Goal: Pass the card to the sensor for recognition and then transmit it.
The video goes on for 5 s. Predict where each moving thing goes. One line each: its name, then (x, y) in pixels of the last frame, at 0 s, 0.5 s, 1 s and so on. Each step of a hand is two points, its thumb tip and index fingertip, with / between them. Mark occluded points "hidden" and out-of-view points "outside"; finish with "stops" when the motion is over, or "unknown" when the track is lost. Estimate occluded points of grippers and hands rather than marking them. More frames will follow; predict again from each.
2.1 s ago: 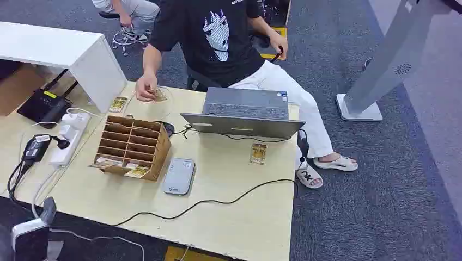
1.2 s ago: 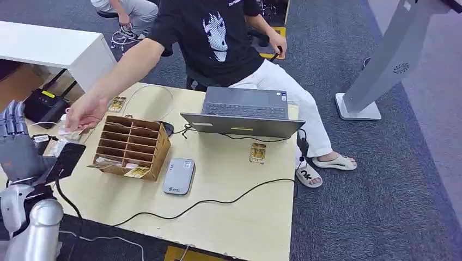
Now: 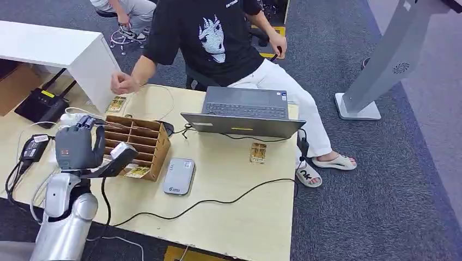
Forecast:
gold card: (105, 123) (131, 135) (157, 147) (178, 157) (176, 162) (178, 169) (181, 171) (171, 157) (152, 134) (113, 96) (109, 84)
robot hand: (100, 127)/(103, 121) (127, 137)/(131, 132) (154, 148)/(158, 142) (175, 157)/(180, 151) (173, 162)/(178, 157) (176, 170)/(180, 164) (179, 171)/(183, 166) (168, 158)/(172, 152) (149, 136)/(150, 129) (107, 96)/(111, 90) (99, 92)/(98, 78)
human hand on the left: (115, 84)/(115, 91) (114, 89)/(113, 94) (113, 94)/(112, 98) (113, 97)/(111, 100) (113, 97)/(111, 101) (113, 97)/(111, 101) (114, 97)/(112, 101) (114, 98)/(112, 101) (115, 98)/(113, 101) (104, 79)/(103, 84) (112, 84)/(115, 92)

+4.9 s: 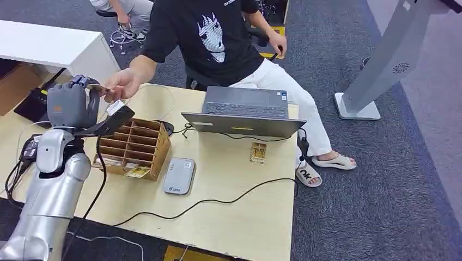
gold card: (100, 88) (145, 66) (185, 105) stops
robot hand: (95, 90)/(97, 83) (117, 99)/(100, 60) (124, 110)/(104, 65) (133, 144)/(124, 98) (135, 173)/(139, 129) (131, 181)/(134, 138) (127, 189)/(129, 146) (124, 194)/(126, 152) (128, 188)/(130, 148) (130, 182)/(132, 148) (131, 177)/(134, 149)
human hand on the left: (105, 88)/(108, 96) (140, 71)/(142, 76) (180, 104)/(180, 111) (183, 105)/(182, 112) (183, 105)/(181, 112) (182, 105)/(181, 113) (182, 106)/(181, 113) (179, 106)/(178, 115) (168, 108)/(161, 119) (164, 110)/(157, 119) (162, 110)/(157, 118)

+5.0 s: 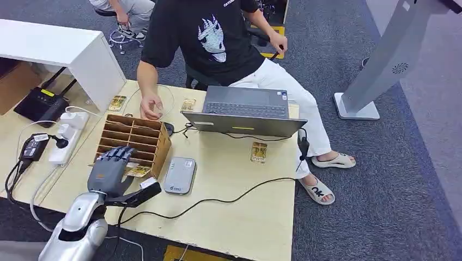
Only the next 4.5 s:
gold card: (137, 172) (136, 169) (136, 169) (126, 146) (112, 116) (88, 81) (104, 72) (123, 80) (117, 99) (117, 105)
robot hand: (131, 177)/(134, 149) (131, 168)/(135, 162) (131, 168)/(135, 162) (121, 143)/(126, 136) (106, 112)/(111, 106) (80, 77)/(85, 71) (82, 73)/(79, 51) (97, 90)/(72, 35) (93, 109)/(61, 61) (74, 181)/(13, 173)
human hand on the left: (162, 110)/(157, 118) (162, 111)/(157, 118) (162, 110)/(157, 118) (162, 111)/(157, 119) (127, 88)/(120, 97) (89, 79)/(85, 91) (105, 74)/(96, 78) (125, 78)/(118, 83) (122, 98)/(112, 105) (123, 103)/(114, 111)

